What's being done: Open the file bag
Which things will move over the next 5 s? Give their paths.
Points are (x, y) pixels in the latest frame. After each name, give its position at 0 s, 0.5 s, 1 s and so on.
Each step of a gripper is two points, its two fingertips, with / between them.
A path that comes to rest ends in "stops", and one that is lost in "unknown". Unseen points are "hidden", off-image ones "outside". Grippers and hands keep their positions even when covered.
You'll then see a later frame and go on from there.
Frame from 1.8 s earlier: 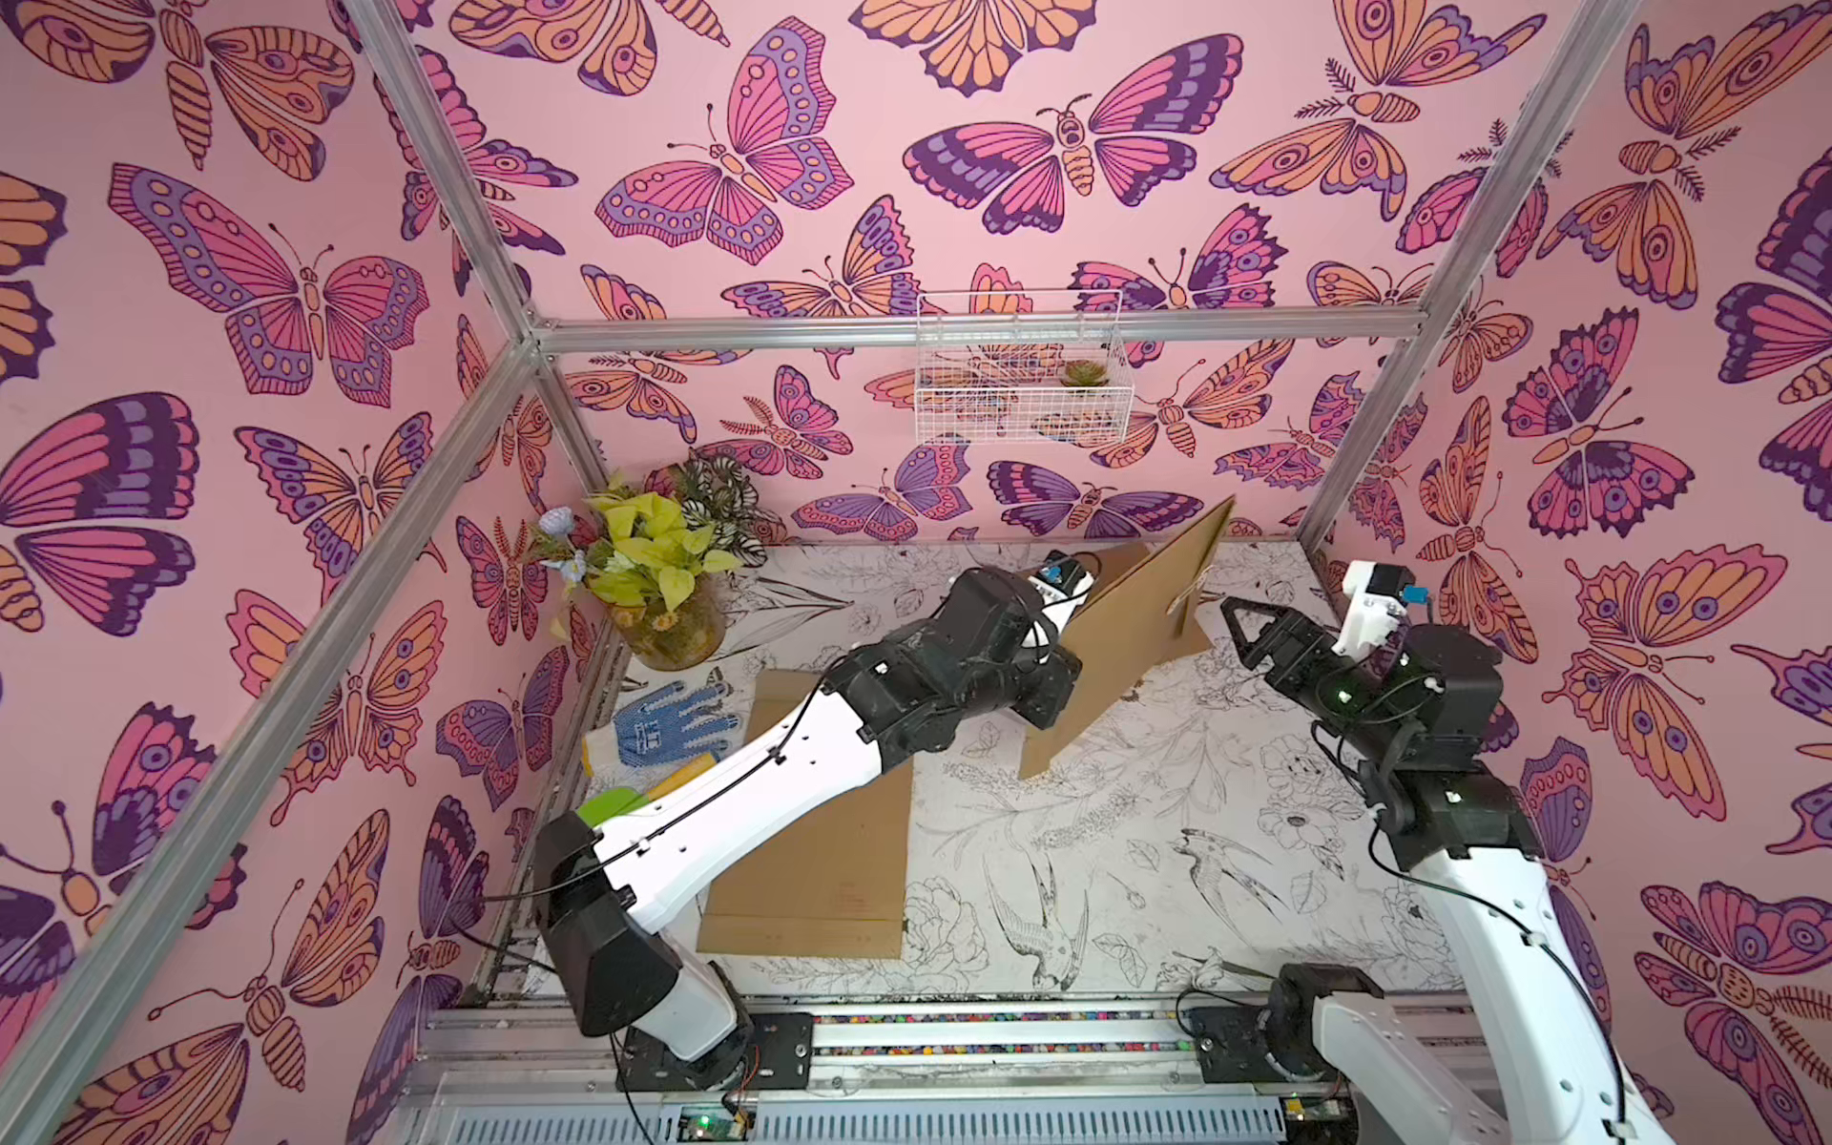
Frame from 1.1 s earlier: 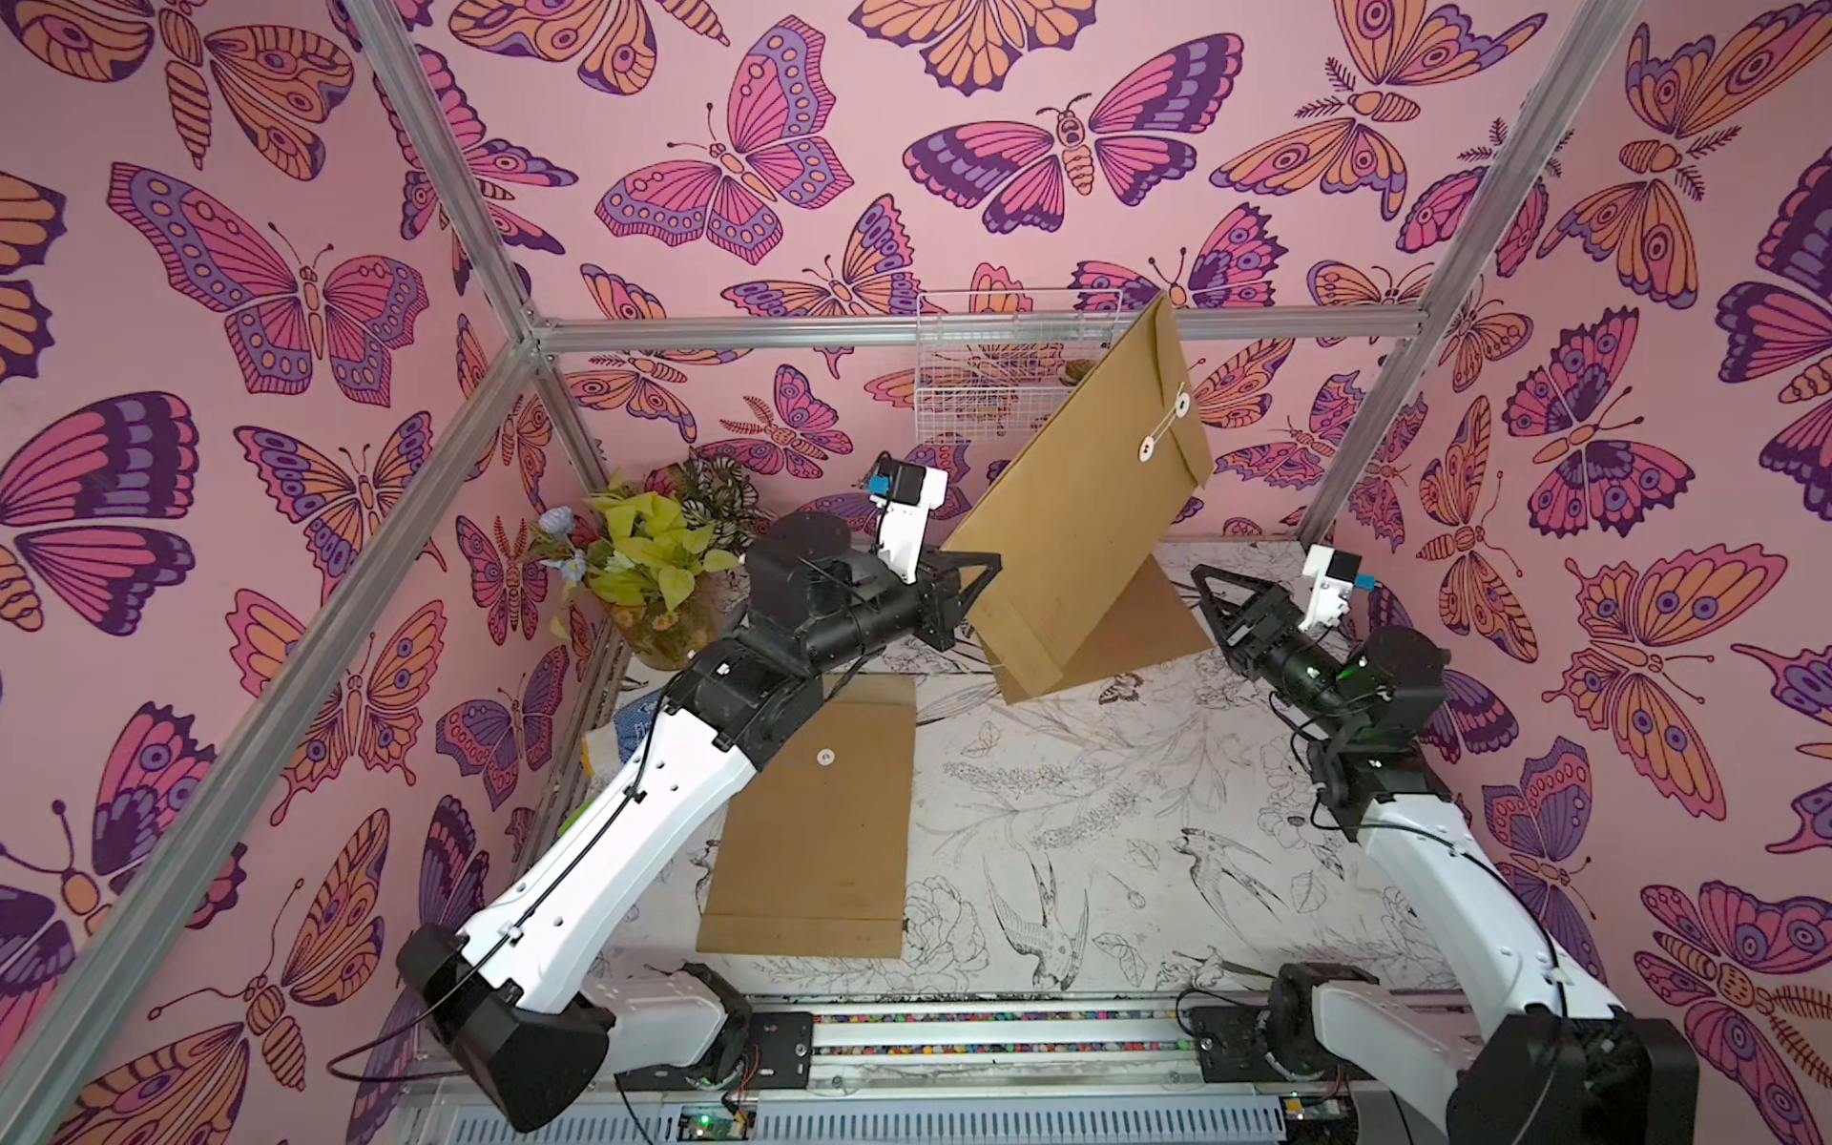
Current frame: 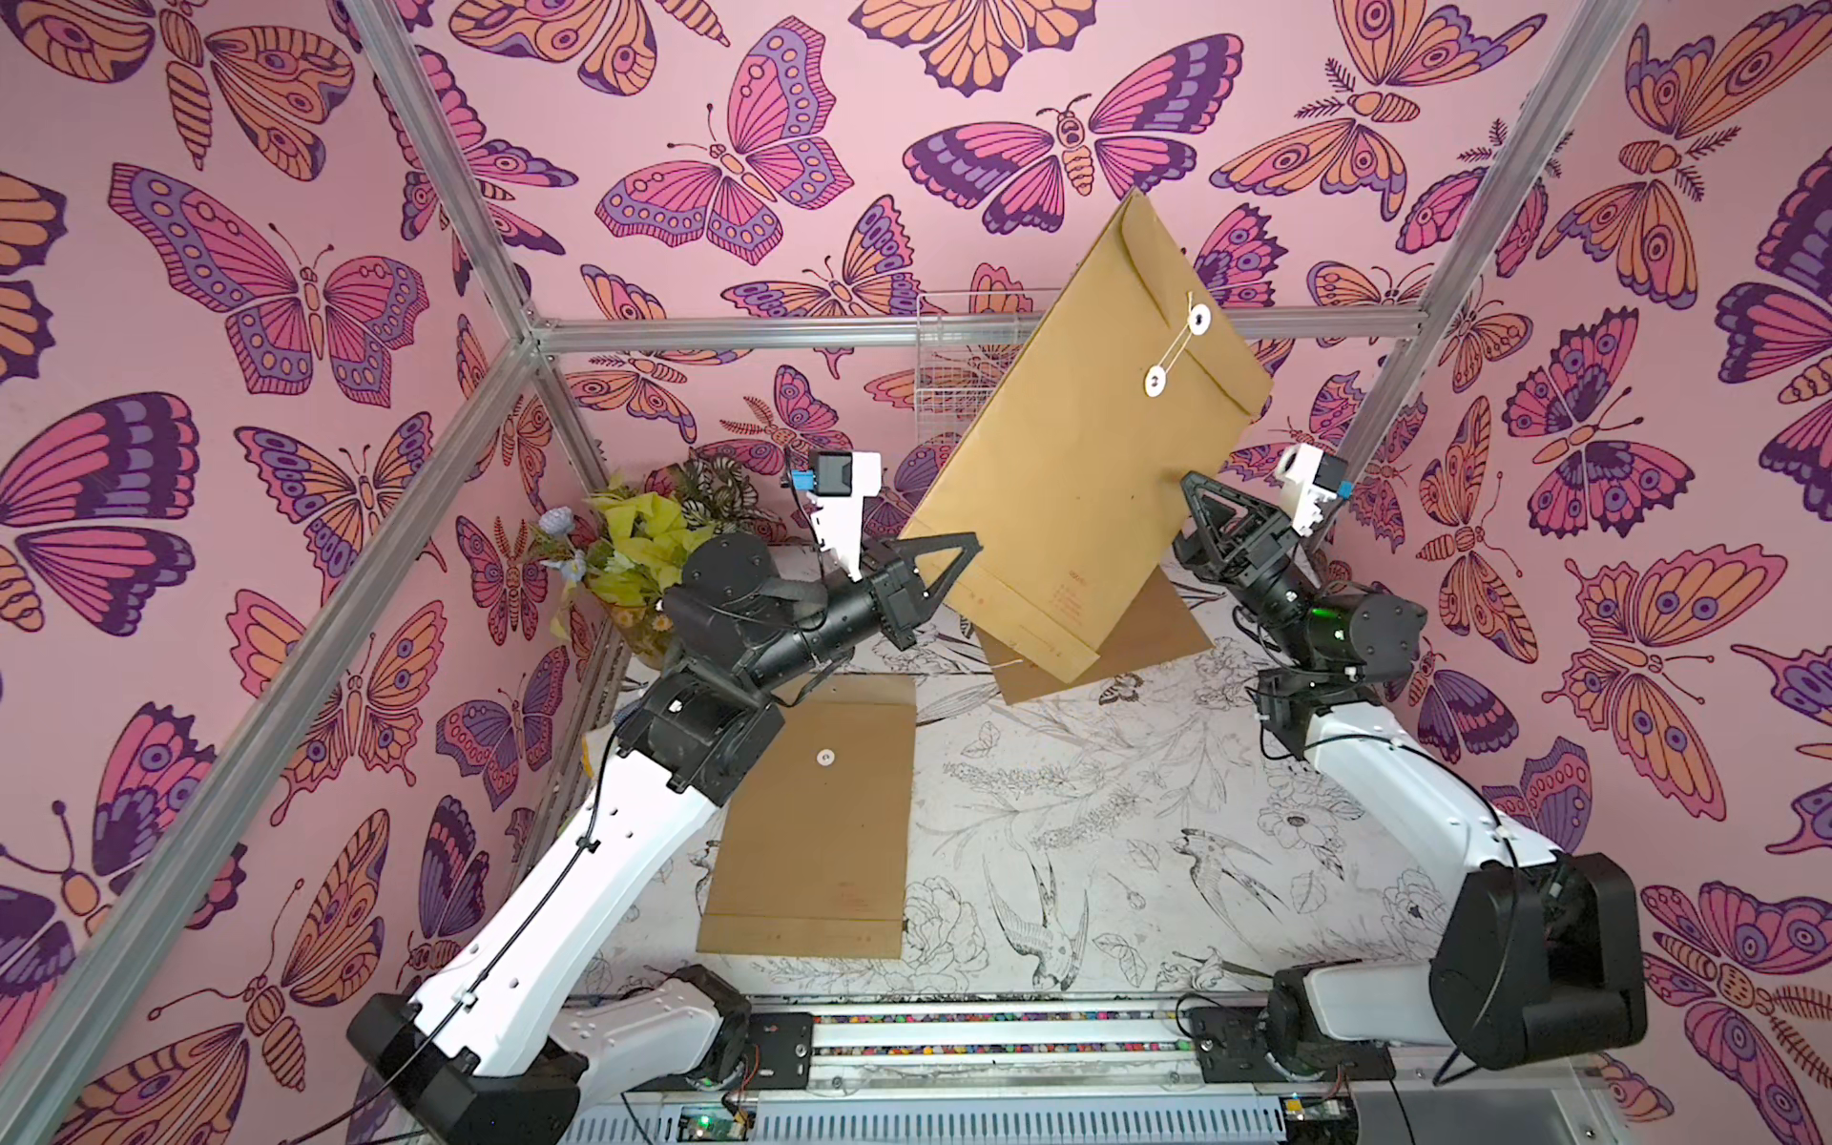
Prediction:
brown string-tie file bag: (1085, 444) (1096, 438) (1082, 489) (1100, 525) (1076, 557) (1060, 578) (1052, 589) (1031, 601) (959, 619) (980, 662) (989, 670)
robot's left gripper: (975, 539)/(976, 539) (955, 532)/(957, 532) (882, 552)/(926, 551) (864, 546)/(913, 558) (895, 526)/(937, 550) (927, 524)/(947, 541) (943, 525)/(946, 531) (948, 542)/(948, 543) (936, 579)/(937, 579) (978, 616)/(979, 616) (988, 619)/(989, 620)
robot's right gripper: (1185, 478)/(1160, 484) (1186, 467)/(1180, 468) (1160, 489)/(1160, 489) (1173, 527)/(1174, 526) (1164, 547)/(1164, 546) (1150, 569)/(1150, 567) (1148, 572)/(1148, 570) (1143, 587)/(1146, 578) (1167, 609)/(1201, 586) (1095, 626)/(1120, 591) (1074, 599)/(1096, 567)

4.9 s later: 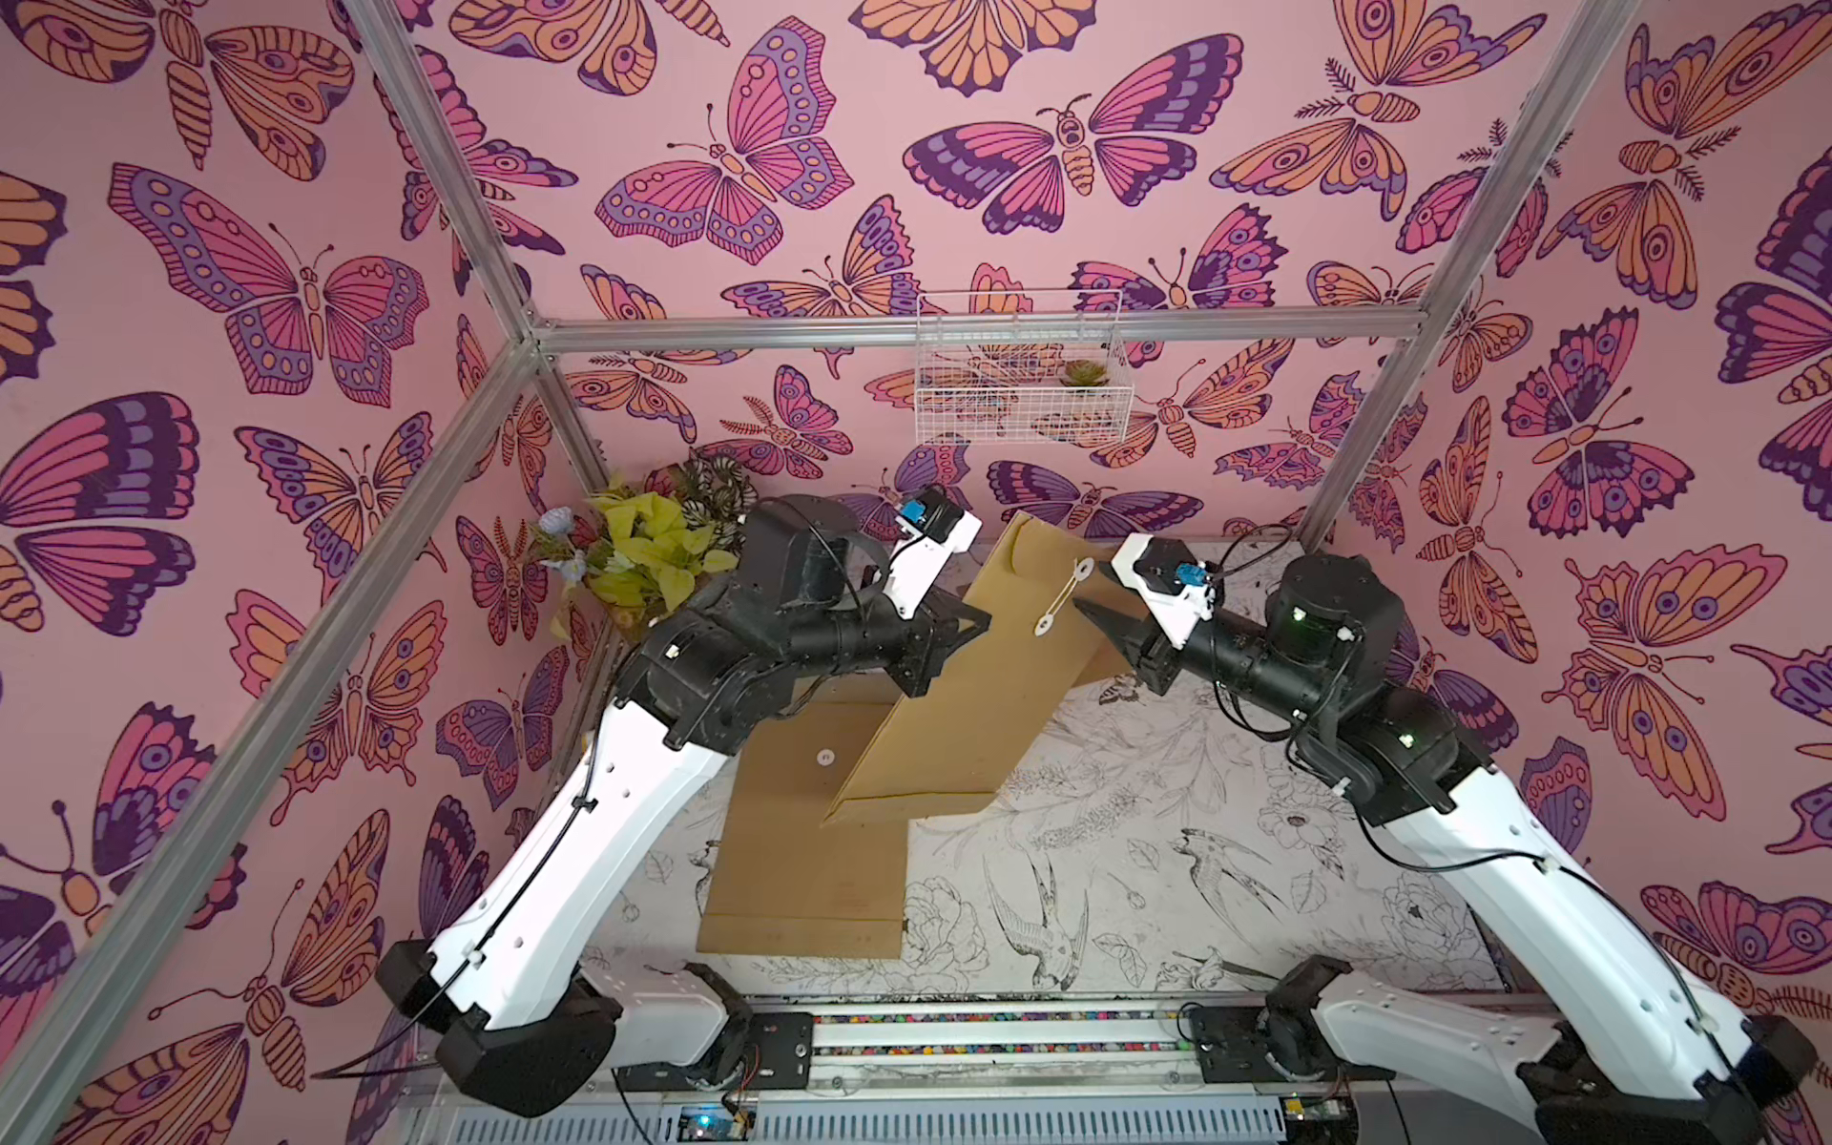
robot's right gripper: (1076, 600)/(1098, 568) (1080, 582)/(1100, 555) (1082, 575)/(1097, 555) (1083, 570)/(1088, 563) (1080, 573)/(1081, 572) (1080, 595)/(1081, 593) (1086, 610)/(1087, 609) (1093, 605)/(1094, 604) (1098, 600)/(1099, 599) (1118, 587)/(1119, 586) (1129, 581)/(1130, 581)

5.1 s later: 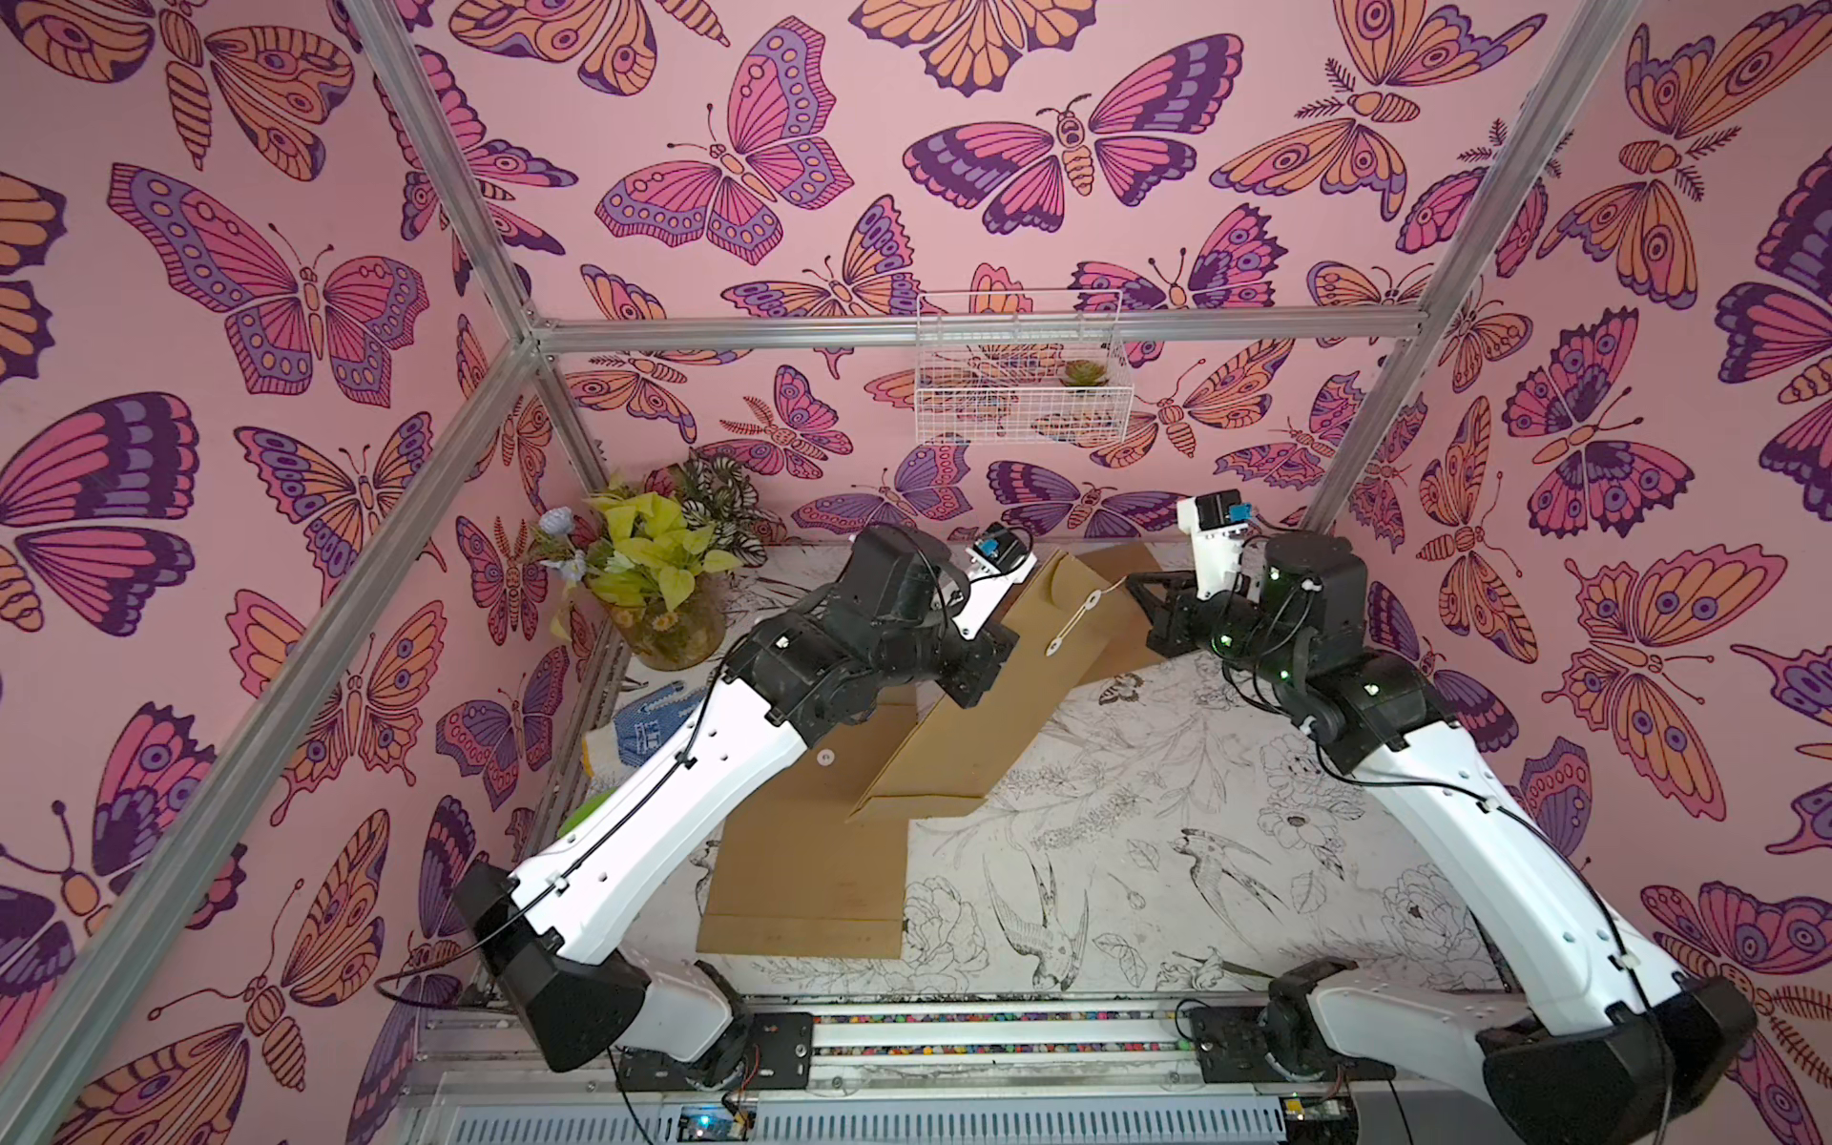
brown string-tie file bag: (999, 687) (1028, 690) (1041, 688) (1041, 679) (1028, 660) (1015, 642) stops
robot's right gripper: (1128, 581)/(1129, 580) (1126, 577)/(1127, 577) (1132, 576)/(1133, 576) (1109, 585)/(1110, 584) (1166, 582)/(1180, 576) (1169, 566)/(1210, 583) (1142, 554)/(1161, 578) (1128, 566)/(1135, 580) (1124, 580)/(1127, 586) (1124, 584)/(1125, 585) (1111, 582)/(1111, 582)

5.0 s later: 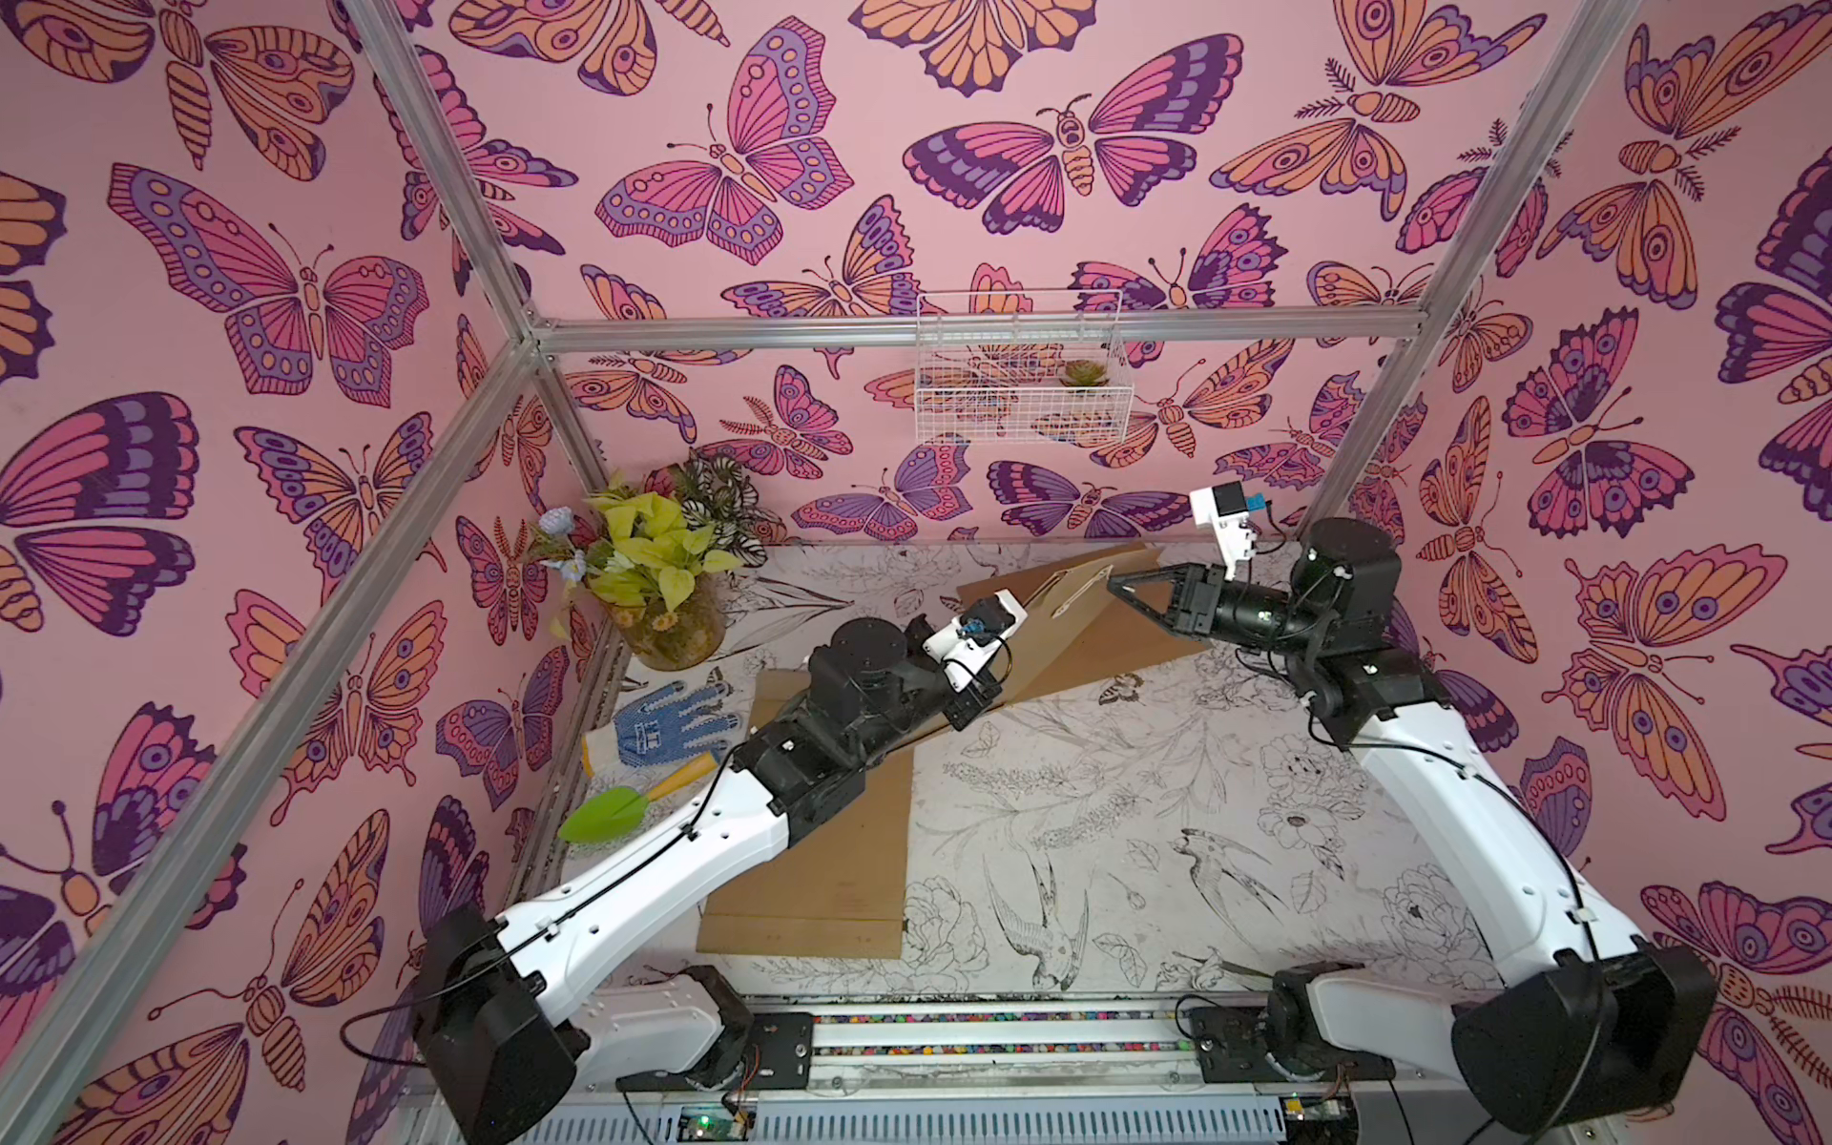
brown string-tie file bag: (1011, 644) (1013, 646) (1015, 647) (1023, 649) (1033, 650) (1042, 652) (1038, 661) (1036, 687) stops
robot's left gripper: (1010, 626)/(1011, 628) (1012, 623)/(1013, 624) (1012, 624)/(1013, 625) (1012, 624)/(1013, 625) (1012, 617)/(1013, 618) (1011, 630)/(1012, 631) (1009, 636)/(1009, 637) (1020, 666)/(1021, 667) stops
robot's right gripper: (1110, 583)/(1111, 583) (1097, 594)/(1097, 594) (1090, 608)/(1091, 608) (1092, 622)/(1092, 622) (1094, 618)/(1095, 618) (1116, 609)/(1116, 609) (1153, 599)/(1154, 599) (1167, 593)/(1168, 593) (1174, 589)/(1175, 589) (1167, 586)/(1168, 585) (1148, 593)/(1148, 592)

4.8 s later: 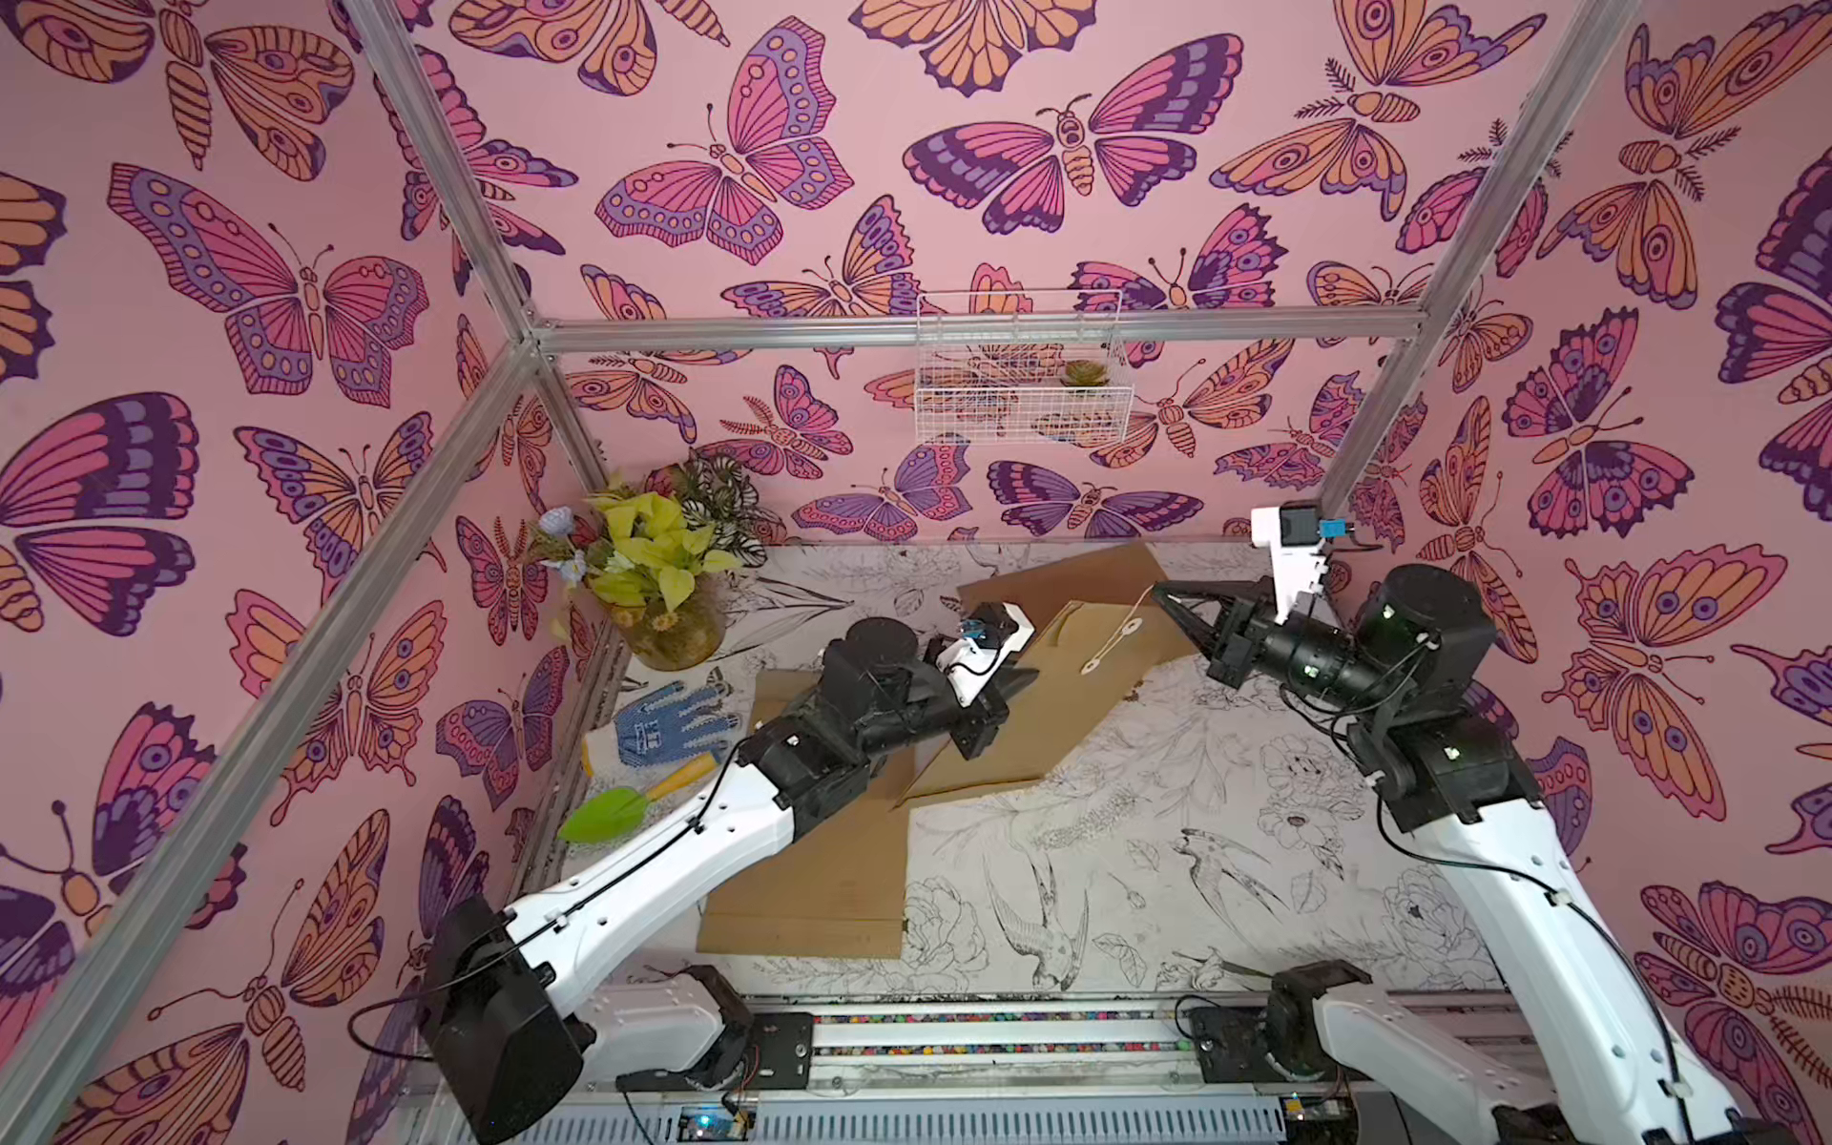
brown string-tie file bag: (1045, 698) (1061, 676) (1076, 636) (1070, 588) (1055, 565) (1039, 572) (1018, 601) (1020, 598) (1022, 593) (1029, 618) (1016, 650)
robot's left gripper: (1034, 671)/(1035, 672) (1044, 656)/(1045, 657) (1059, 604)/(1060, 605) (1045, 567)/(1046, 568) (1030, 542)/(1032, 542) (1008, 543)/(1008, 543) (990, 567)/(991, 567) (986, 555)/(987, 555) (986, 554)/(987, 554) (990, 565)/(991, 565) (986, 606)/(987, 607)
robot's right gripper: (1156, 588)/(1157, 588) (1143, 598)/(1143, 597) (1137, 597)/(1137, 597) (1117, 613)/(1117, 612) (1098, 628)/(1099, 628) (1105, 632)/(1106, 632) (1097, 629)/(1098, 629) (1096, 645)/(1097, 645) (1103, 654)/(1104, 654) (1126, 651)/(1127, 651) (1223, 608)/(1224, 608)

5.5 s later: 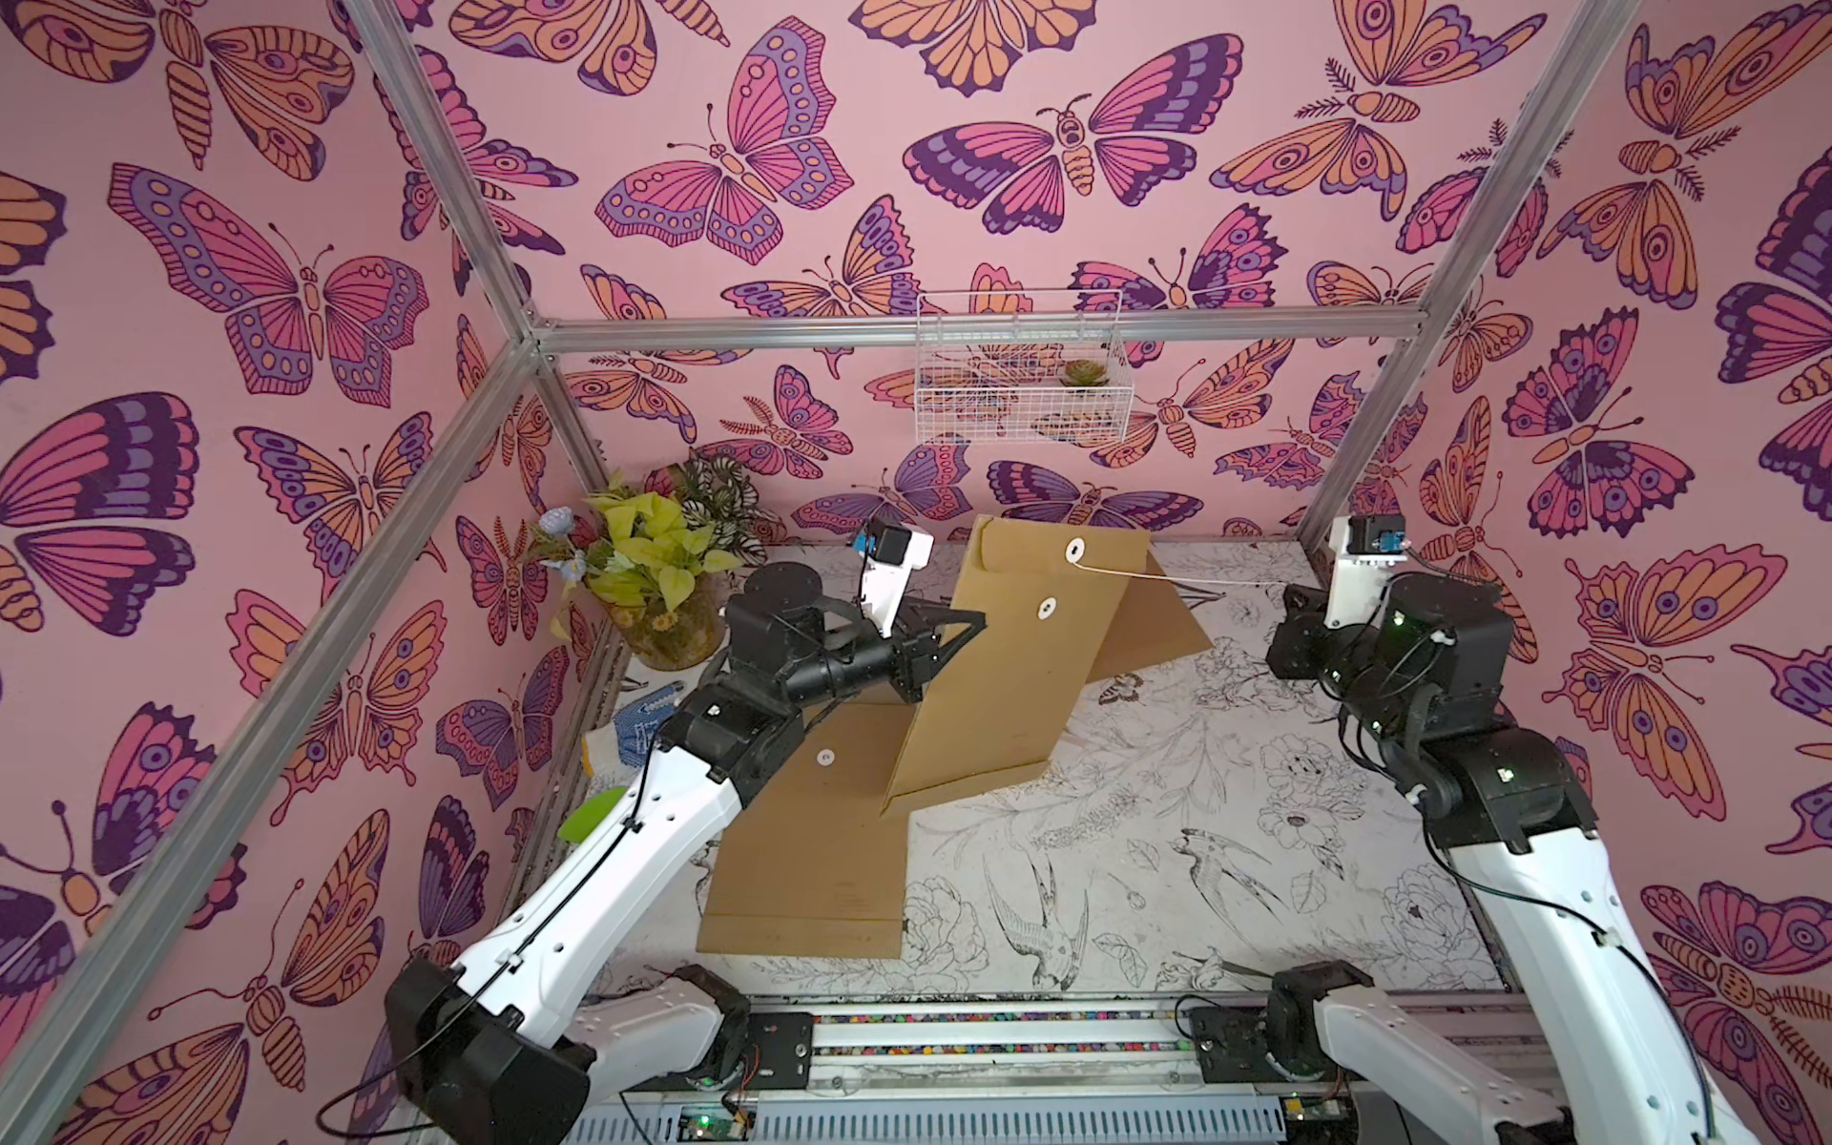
brown string-tie file bag: (1013, 658) (1020, 672) (1027, 685) (1042, 696) (1047, 683) (1037, 642) (1020, 575) (1044, 552) (1053, 566) stops
robot's left gripper: (982, 617)/(983, 618) (985, 623)/(986, 624) (998, 641)/(999, 641) (1012, 651)/(1012, 652) (1015, 652)/(1015, 652) (985, 615)/(985, 616) (966, 536)/(966, 537) (976, 507)/(977, 508) (1001, 531)/(1002, 532) (998, 541)/(999, 542) (992, 549)/(992, 550)
robot's right gripper: (1287, 591)/(1289, 591) (1281, 594)/(1282, 594) (1274, 501)/(1276, 501) (1205, 431)/(1207, 431) (1150, 500)/(1181, 503) (1167, 554)/(1211, 569) (1219, 505)/(1258, 507) (1212, 495)/(1242, 473) (1180, 481)/(1201, 458) (1199, 452)/(1217, 426) (1201, 427)/(1195, 393)

